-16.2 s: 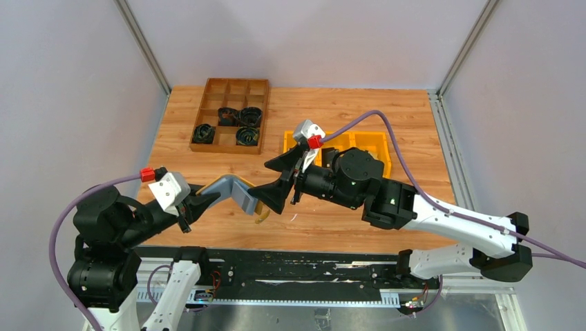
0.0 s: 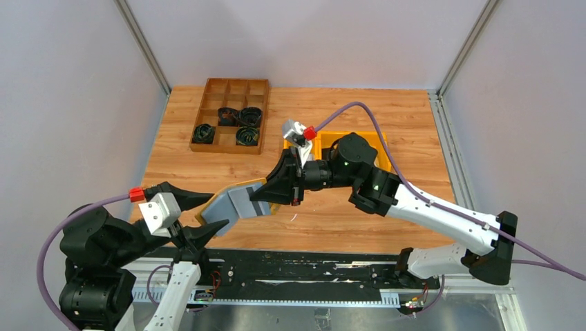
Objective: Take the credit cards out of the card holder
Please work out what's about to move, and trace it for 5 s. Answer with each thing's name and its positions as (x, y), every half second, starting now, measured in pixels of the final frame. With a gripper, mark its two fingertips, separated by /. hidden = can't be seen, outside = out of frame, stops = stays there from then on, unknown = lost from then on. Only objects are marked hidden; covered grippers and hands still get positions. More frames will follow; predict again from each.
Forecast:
grey credit card with dark stripe: (247, 202) (246, 203) (245, 204) (244, 205) (243, 206) (242, 207) (241, 208) (240, 209) stops
robot's left gripper: (216, 193)/(229, 218) (219, 196)/(229, 215) (224, 203)/(227, 208) (225, 199)/(227, 202) (224, 194)/(224, 195) (214, 199)/(215, 200) (219, 205)/(219, 206) (215, 195)/(225, 215) (225, 198)/(228, 206) (223, 193)/(235, 222) (230, 209)/(231, 211)
robot's right gripper: (249, 197)/(249, 196) (252, 197)/(252, 196) (259, 192)/(258, 191) (260, 182)/(260, 182) (257, 193)/(255, 170) (252, 205)/(248, 177) (231, 205)/(227, 194) (235, 200)/(234, 198) (242, 200)/(242, 198) (252, 196)/(251, 194) (244, 205)/(244, 202)

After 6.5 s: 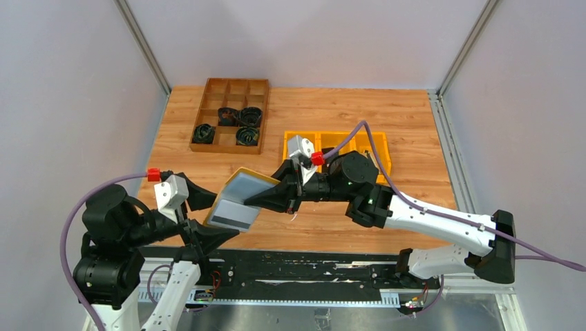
yellow card holder with grey-blue sleeves: (241, 199) (241, 195) (241, 191) (241, 187) (241, 183) (242, 179) (242, 175) (242, 177) (242, 178) (240, 188) (241, 189)
grey credit card with dark stripe: (233, 215) (234, 210) (234, 206) (235, 201) (235, 197) (236, 192) (236, 187) (239, 191) (237, 193) (241, 197) (243, 199)
robot's left gripper: (229, 198)/(239, 229) (238, 212)/(240, 232) (239, 214)/(240, 224) (240, 204)/(240, 205) (235, 189)/(235, 190) (239, 199)/(240, 200) (240, 199)/(240, 200) (241, 204)/(241, 205) (240, 204)/(240, 205) (241, 210)/(242, 212) (242, 214)/(242, 215)
robot's right gripper: (244, 198)/(244, 195) (246, 191)/(245, 189) (247, 196)/(247, 194) (256, 169)/(257, 153) (260, 154)/(264, 146) (246, 181)/(245, 175) (243, 195)/(240, 190) (250, 189)/(248, 183) (243, 194)/(242, 192) (242, 194)/(242, 194) (251, 194)/(249, 192)

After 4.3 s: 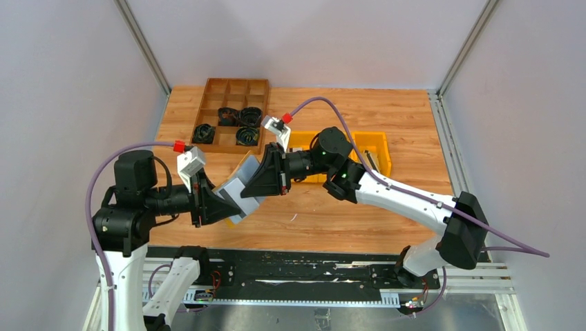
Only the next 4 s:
yellow card holder with grey-blue sleeves: (240, 187) (241, 189) (242, 190) (239, 190) (239, 187) (241, 187) (258, 191) (260, 205) (254, 222)
grey credit card with dark stripe: (240, 197) (242, 199) (244, 201) (256, 187) (288, 152) (301, 155) (302, 162) stops
robot's left gripper: (240, 204)/(241, 208) (242, 213)/(242, 214) (241, 214)/(241, 215) (240, 212)/(241, 213) (238, 204)/(238, 205) (237, 206)/(237, 207) (250, 209)/(250, 210) (250, 209)/(250, 209) (243, 187)/(246, 198)
robot's right gripper: (240, 194)/(240, 194) (247, 195)/(247, 195) (253, 193)/(250, 191) (251, 191)/(251, 191) (296, 141)/(296, 141) (306, 149)/(306, 149) (290, 151)/(301, 152) (304, 132)/(322, 133) (320, 139)/(340, 139)

